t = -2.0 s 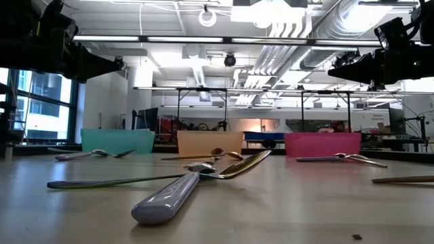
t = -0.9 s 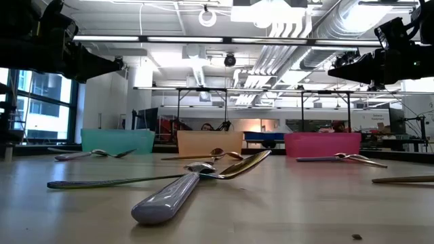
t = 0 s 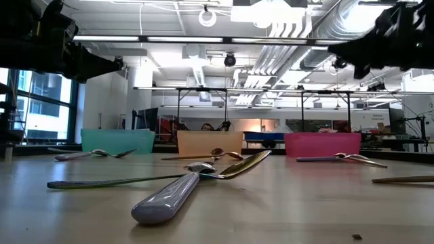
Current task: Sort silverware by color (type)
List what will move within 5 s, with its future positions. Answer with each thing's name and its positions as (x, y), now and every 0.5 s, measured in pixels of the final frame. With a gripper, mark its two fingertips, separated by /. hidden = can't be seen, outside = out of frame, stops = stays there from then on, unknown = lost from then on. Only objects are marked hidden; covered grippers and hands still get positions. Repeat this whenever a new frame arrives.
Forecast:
purple-handled spoon: (331, 158) (331, 158) (331, 158) (331, 158) (334, 159) (339, 159) (339, 159) (340, 159) (326, 139) (312, 120) hidden
robot's right gripper: (328, 53)/(328, 53) (321, 111)/(321, 112) (317, 122)/(318, 124) (327, 142)/(326, 141) (330, 157)/(327, 156) (351, 154)/(347, 153) (352, 164)/(348, 162) (350, 163)/(350, 163) (340, 149)/(340, 149) (316, 118)/(316, 118) (327, 135)/(327, 135)

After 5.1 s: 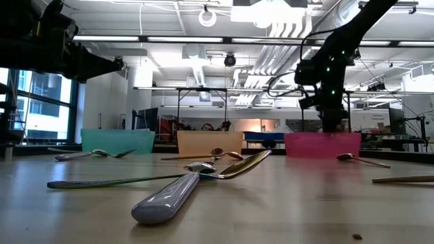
robot's left gripper: (119, 68)/(119, 68) (119, 68)/(119, 68) (119, 68)/(119, 68) (120, 61)/(120, 61) (124, 78)/(124, 78) (133, 91)/(133, 91) (82, 104)/(76, 102) (8, 117)/outside (22, 120)/outside (125, 130)/(113, 123) (184, 148)/(177, 147)
robot's right gripper: (327, 140)/(327, 140) (325, 137)/(325, 135) (287, 98)/(287, 98) (276, 85)/(276, 85) (270, 76)/(270, 76) (270, 72)/(270, 72) (270, 73)/(270, 73) (270, 73)/(270, 73) (272, 76)/(272, 76) (270, 77)/(270, 77) (270, 72)/(270, 72)

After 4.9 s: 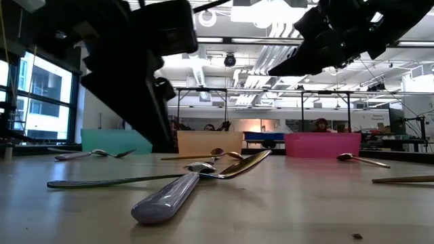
iridescent spoon: (170, 176) (170, 176) (172, 175) (194, 171) (136, 135) (143, 90) (133, 110) (117, 130) hidden hidden hidden
purple-handled spoon: (175, 193) (175, 193) (176, 192) (178, 192) (89, 180) (78, 176) stops
robot's left gripper: (173, 147)/(166, 145) (180, 156)/(173, 154) (183, 178)/(179, 177) (161, 192)/(159, 193) (122, 124)/(122, 124) (147, 92)/(147, 92) (132, 111)/(132, 111) (120, 131)/(120, 131) (115, 142)/(116, 143) (129, 120)/(130, 120) (165, 103)/(165, 103)
robot's right gripper: (270, 73)/(270, 73) (269, 72)/(269, 72) (269, 71)/(269, 71) (269, 71)/(269, 72) (270, 73)/(270, 73) (270, 73)/(270, 73) (270, 74)/(270, 74) (270, 74)/(270, 74) (270, 74)/(270, 74) (270, 77)/(270, 77) (264, 99)/(264, 99)

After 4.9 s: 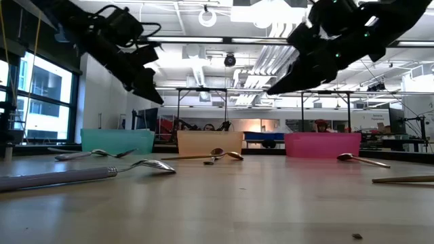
gold spoon: (204, 157) (204, 157) (204, 157) (204, 157) (204, 153) (200, 131) (205, 105) hidden hidden hidden hidden
robot's left gripper: (162, 102)/(162, 102) (167, 111)/(167, 110) (188, 134)/(190, 135) (198, 157)/(200, 159) (193, 164)/(193, 164) (193, 127)/(193, 127) (209, 104)/(209, 104) (207, 137)/(207, 137) (205, 139)/(206, 140) (194, 124)/(195, 124) (186, 130)/(186, 130)
robot's right gripper: (268, 94)/(267, 94) (245, 110)/(244, 109) (247, 108)/(247, 108) (248, 85)/(248, 85) (248, 84)/(248, 84) (248, 84)/(248, 84) (246, 81)/(246, 81) (246, 81)/(246, 81) (246, 81)/(246, 81) (251, 88)/(251, 88) (252, 88)/(252, 88)

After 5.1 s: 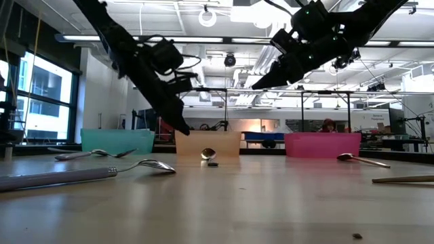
iridescent spoon: (95, 152) (95, 152) (95, 152) (95, 152) (95, 152) (95, 152) (95, 152) (95, 152) (101, 140) (115, 118) hidden
robot's left gripper: (188, 134)/(188, 134) (188, 134)/(188, 134) (186, 118)/(186, 118) (150, 111)/(150, 111) (128, 116)/(128, 116) (127, 116)/(127, 116) (103, 136)/(101, 135) (105, 154)/(103, 155) (108, 147)/(108, 147) (125, 112)/(125, 112) (127, 133)/(127, 133)
robot's right gripper: (253, 88)/(253, 88) (253, 89)/(253, 89) (253, 86)/(252, 86) (261, 85)/(261, 85) (251, 65)/(251, 65) (256, 71)/(256, 72) (260, 75)/(260, 75) (258, 78)/(258, 78) (256, 77)/(256, 77) (255, 71)/(255, 71) (255, 71)/(255, 71)

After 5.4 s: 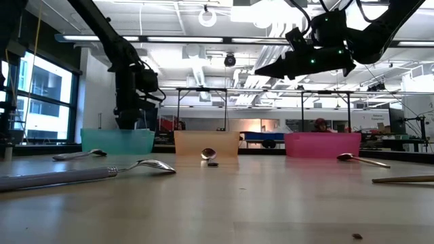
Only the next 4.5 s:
robot's left gripper: (126, 139)/(127, 139) (134, 137)/(134, 137) (153, 115)/(153, 115) (184, 89)/(184, 89) (190, 78)/(190, 78) (163, 91)/(160, 90) (56, 94)/(37, 88) outside outside outside
robot's right gripper: (255, 73)/(256, 73) (257, 80)/(257, 80) (257, 79)/(257, 79) (252, 83)/(252, 83) (241, 94)/(241, 94) (234, 82)/(234, 83) stops

